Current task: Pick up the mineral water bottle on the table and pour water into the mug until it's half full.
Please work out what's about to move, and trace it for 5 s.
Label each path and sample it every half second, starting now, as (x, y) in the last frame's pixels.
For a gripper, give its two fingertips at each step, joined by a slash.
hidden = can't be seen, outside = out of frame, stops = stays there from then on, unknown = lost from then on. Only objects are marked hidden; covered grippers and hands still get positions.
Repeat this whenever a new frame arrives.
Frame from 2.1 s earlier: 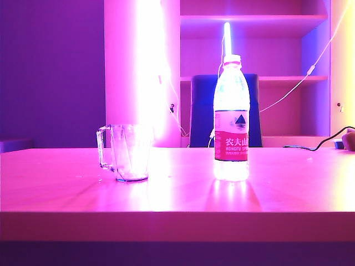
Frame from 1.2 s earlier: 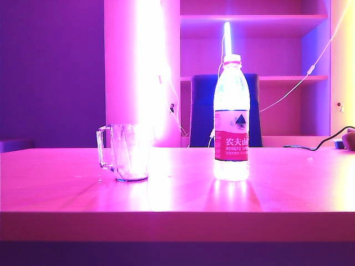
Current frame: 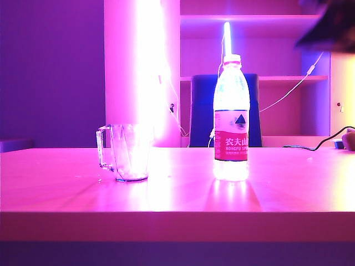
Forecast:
mineral water bottle with red label: (232, 120) (231, 119) (230, 119) (229, 119) (229, 119) (228, 113) (209, 103) (200, 111) (204, 112) (200, 108) (199, 100)
robot's right gripper: (296, 40)/(305, 43) (236, 112)/(276, 117) (210, 130)/(247, 133) (208, 139)/(240, 140) (215, 140)/(236, 137) (229, 136)/(243, 121) (215, 119)/(222, 100) (213, 128)/(214, 108) (222, 123)/(220, 102) (218, 120)/(214, 99) (217, 111)/(213, 90)

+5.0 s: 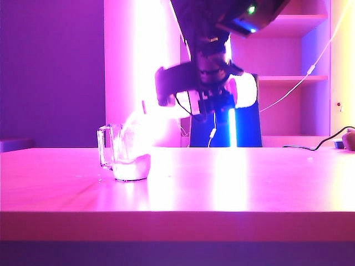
mineral water bottle with red label: (199, 100) (197, 94) (199, 92) (201, 93) (220, 104) (236, 113) (238, 119) stops
robot's right gripper: (217, 109)/(213, 88) (216, 105)/(213, 83) (219, 104)/(215, 82) (207, 110)/(214, 89) (217, 129)/(240, 125) (220, 138)/(243, 138) (211, 141)/(251, 138) (230, 133)/(272, 130) (256, 52)/(259, 52) outside outside

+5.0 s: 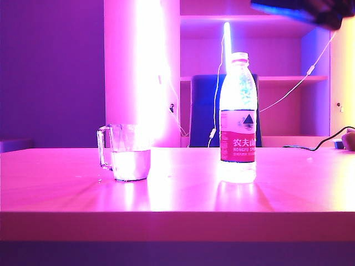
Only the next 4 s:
robot's right gripper: outside (245, 61)/(247, 61) (247, 80)/(249, 80) (247, 80)/(249, 80) (287, 35)/(289, 35) outside outside outside outside

